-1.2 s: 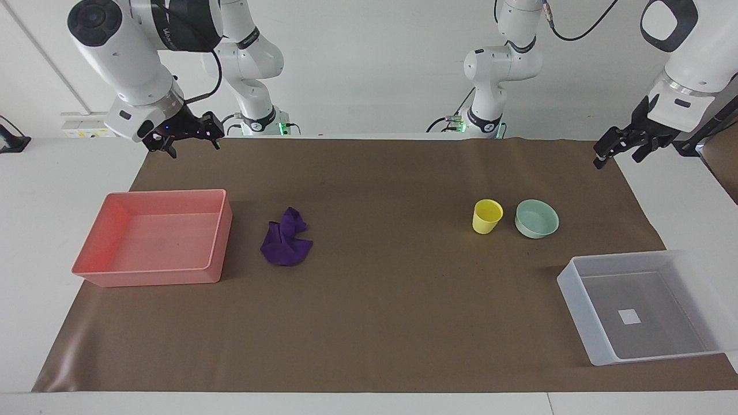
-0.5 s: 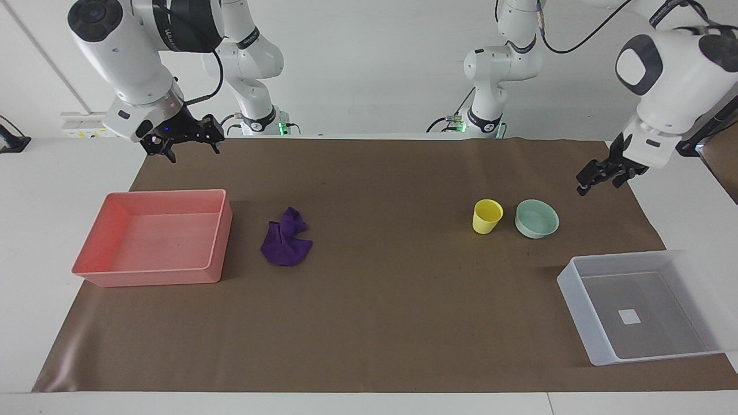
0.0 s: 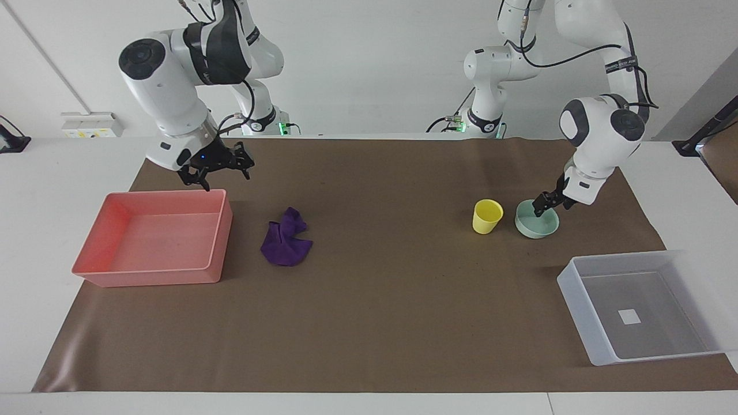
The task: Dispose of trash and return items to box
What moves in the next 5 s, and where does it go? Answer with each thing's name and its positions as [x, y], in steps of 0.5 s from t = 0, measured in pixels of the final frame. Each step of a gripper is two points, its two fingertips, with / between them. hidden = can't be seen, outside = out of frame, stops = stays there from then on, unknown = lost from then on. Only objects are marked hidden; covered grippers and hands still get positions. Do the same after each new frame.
purple cloth: [286, 240] [286, 240] [286, 242] [283, 242] [253, 229] [213, 224] [173, 223] [194, 237] stops
green bowl: [536, 219] [536, 219] [550, 204] [609, 243] [635, 304] [633, 315] stops
yellow cup: [487, 216] [487, 216] [487, 216] [487, 216] [487, 216] [487, 216] [487, 216] [487, 216] [487, 216] [509, 218] [579, 239]
robot's left gripper: [538, 216]/[564, 209] [542, 216]/[549, 213] [557, 200]/[558, 199] [624, 225]/[625, 224] [646, 302]/[647, 301] [652, 311]/[667, 298] [585, 218]/[615, 209] [499, 197]/[529, 194] [495, 212]/[511, 210] [507, 215]/[508, 215] [614, 229]/[615, 229]
robot's right gripper: [210, 189]/[247, 178] [250, 223]/[282, 211] [268, 239]/[291, 231] [277, 239]/[281, 238] [245, 222]/[250, 221] [164, 207]/[169, 206] [163, 215]/[168, 215] [173, 222]/[192, 218] [178, 217]/[215, 209] [187, 198]/[225, 190] [170, 158]/[211, 151]

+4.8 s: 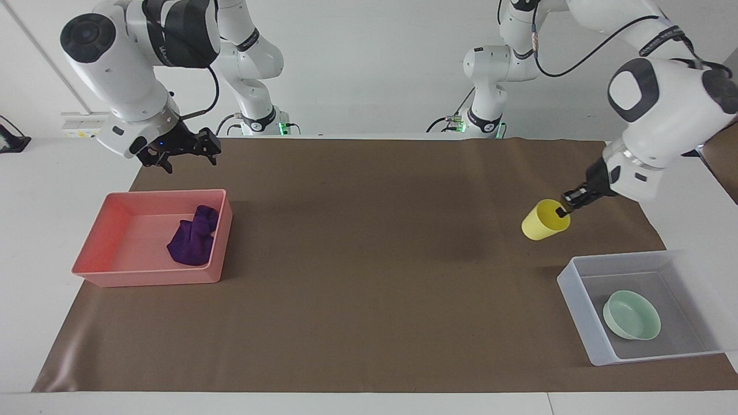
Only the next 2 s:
yellow cup: [545, 219] [642, 276] [635, 305] stops
robot's left gripper: [564, 215]/[566, 215] [657, 267]/[657, 266] [647, 298]/[648, 297] [650, 299]/[667, 286] [600, 223]/[634, 212]
robot's right gripper: [172, 169]/[212, 162] [175, 152]/[215, 143] stops

